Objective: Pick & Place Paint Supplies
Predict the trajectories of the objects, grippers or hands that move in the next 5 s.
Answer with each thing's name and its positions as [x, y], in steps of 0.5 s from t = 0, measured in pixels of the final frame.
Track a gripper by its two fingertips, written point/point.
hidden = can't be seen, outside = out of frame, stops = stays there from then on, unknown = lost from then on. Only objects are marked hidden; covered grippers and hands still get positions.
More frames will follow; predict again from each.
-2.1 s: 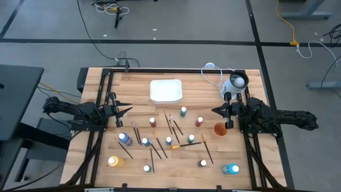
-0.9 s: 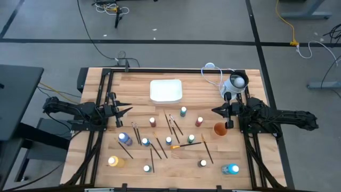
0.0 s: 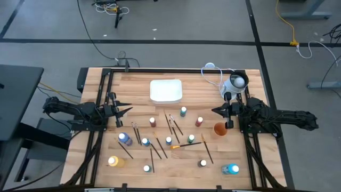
large lavender-blue paint bottle: [126, 139] [126, 139] [126, 139] [126, 139] [126, 139] [126, 139] [127, 136] [130, 126] [135, 116] [147, 99] [155, 86]
robot's left gripper: [132, 104]/[133, 108] [133, 106]/[133, 109] [125, 119]/[123, 122] [126, 118]/[124, 123] [126, 130]/[121, 137] [128, 133]/[123, 139] [130, 137]/[125, 143] [131, 135]/[128, 139] [135, 105]/[136, 110] [149, 81]/[151, 85] [157, 74]/[160, 77]
robot's right gripper: [212, 110]/[212, 110] [212, 110]/[212, 110] [212, 108]/[212, 108] [219, 98]/[219, 98] [220, 99]/[220, 99] [220, 102]/[220, 101] [220, 102]/[220, 101] [220, 101]/[220, 101] [224, 91]/[224, 91] stops

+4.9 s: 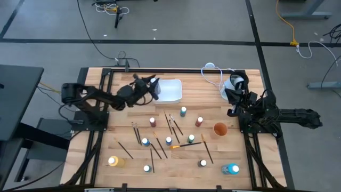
robot's left gripper: [156, 75]/[159, 78] [156, 75]/[159, 77] [154, 73]/[160, 78] [151, 75]/[157, 82] [139, 83]/[142, 90] [143, 99]/[144, 107] [143, 117]/[142, 126] [125, 151]/[116, 157] [118, 162]/[108, 167] [124, 163]/[115, 168] [118, 168]/[108, 171]
robot's right gripper: [225, 89]/[225, 89] [225, 89]/[225, 89] [224, 90]/[224, 89] [214, 100]/[214, 100] [215, 100]/[215, 99] [215, 101]/[215, 100] [213, 108]/[212, 103] [217, 112]/[215, 107] stops

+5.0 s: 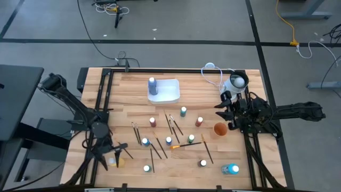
large yellow paint bottle: [116, 162] [117, 162] [126, 158] [134, 137] [147, 99] [154, 93] [150, 92] stops
robot's left gripper: [118, 168]/[108, 171] [121, 168]/[114, 171] [129, 164]/[125, 166] [141, 137]/[138, 141] [155, 92]/[156, 96] [157, 87]/[158, 91] [152, 83]/[153, 87] [154, 85]/[156, 88] [154, 84]/[155, 87] [152, 82]/[155, 87] [148, 77]/[150, 84]
robot's right gripper: [216, 112]/[214, 107] [216, 112]/[214, 107] [217, 111]/[216, 106] [218, 111]/[217, 105] [220, 110]/[218, 104] [219, 110]/[218, 104] [219, 110]/[218, 104] [219, 110]/[218, 104] [219, 110]/[218, 104] [219, 112]/[218, 106] [226, 128]/[222, 122]

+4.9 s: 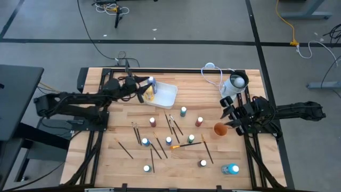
large turquoise paint bottle: [230, 169] [230, 169] [230, 169] [230, 169] [230, 169] [229, 170] [229, 170] [226, 163] [193, 111] [169, 93] [161, 87]
robot's right gripper: [224, 124]/[221, 119] [236, 143]/[230, 139] [243, 164]/[237, 162] [243, 174]/[237, 172] [239, 175]/[233, 173] [237, 175]/[231, 174] [237, 175]/[231, 173] [241, 164]/[237, 161] [198, 112]/[199, 106] [164, 87]/[166, 82] [156, 80]/[158, 77]

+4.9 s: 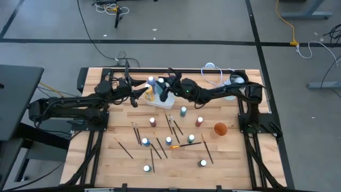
robot's right gripper: [156, 81]/[158, 77] [157, 78]/[159, 75] [157, 79]/[159, 77] [153, 78]/[155, 75] [152, 80]/[155, 76] [150, 82]/[153, 77] [166, 104]/[168, 99] [178, 111]/[180, 106] [179, 112]/[181, 107] [181, 112]/[183, 106] [183, 111]/[185, 106]

